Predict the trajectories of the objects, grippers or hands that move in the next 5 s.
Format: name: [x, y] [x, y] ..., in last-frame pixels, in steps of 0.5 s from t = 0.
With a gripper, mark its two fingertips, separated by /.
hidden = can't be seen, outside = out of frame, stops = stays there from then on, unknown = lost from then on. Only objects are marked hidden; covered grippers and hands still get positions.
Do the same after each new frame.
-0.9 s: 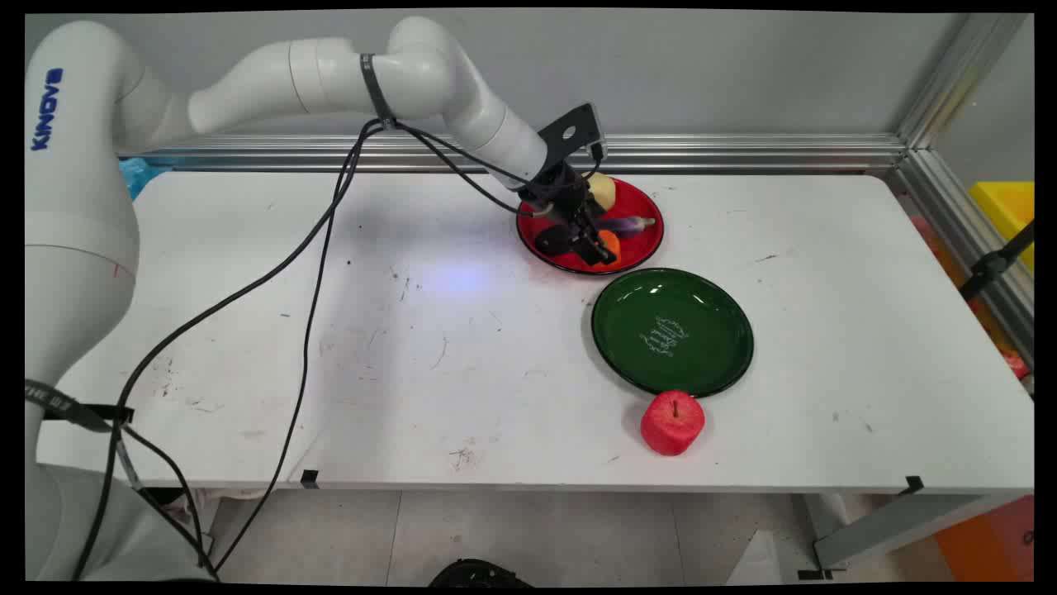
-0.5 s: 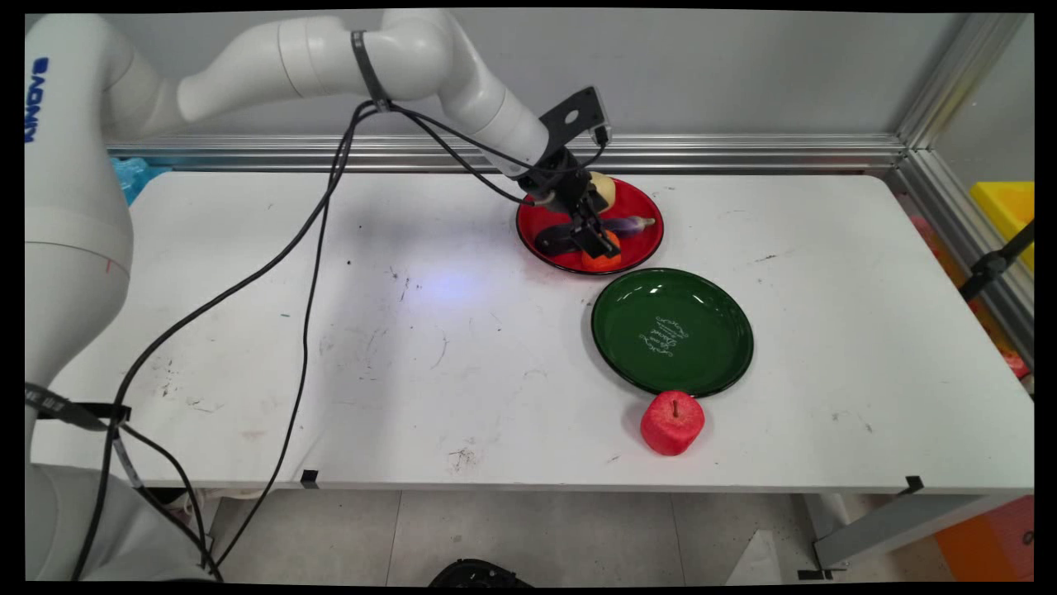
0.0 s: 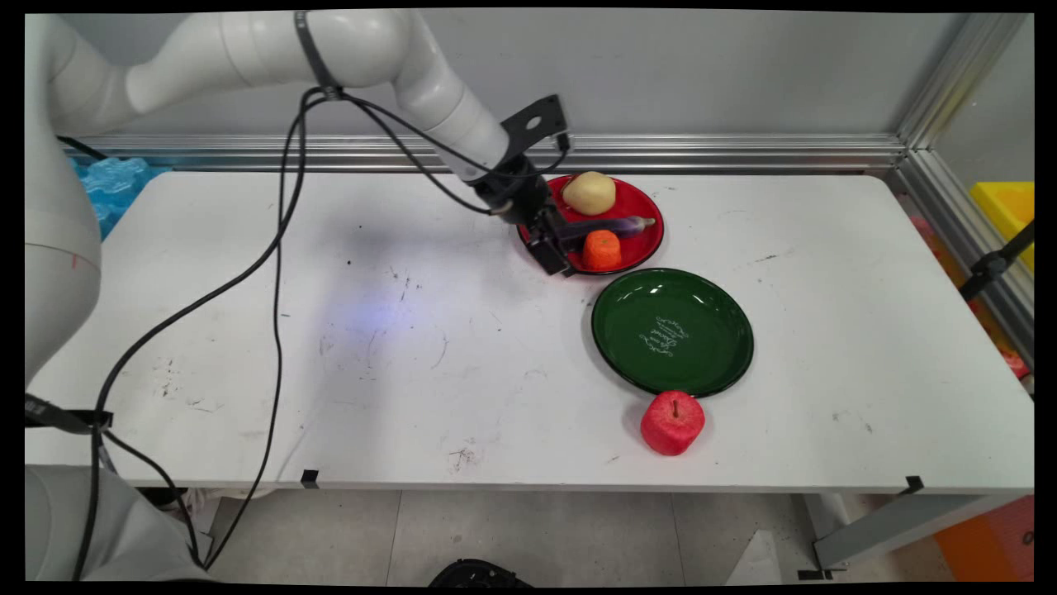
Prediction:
purple eggplant: [591, 231] [591, 231] [591, 231] [591, 231] [592, 231] [597, 226] [596, 227] [571, 245] [532, 272] [512, 286] [520, 291]
black robot gripper: [553, 276]/[571, 271] [528, 281]/[547, 278] [540, 259]/[555, 253] [549, 257]/[564, 248] [554, 255]/[571, 243] [557, 244]/[571, 232] [552, 240]/[566, 229] [524, 257]/[539, 245] [483, 285]/[500, 272] [465, 299]/[481, 286] [472, 306]/[488, 293]

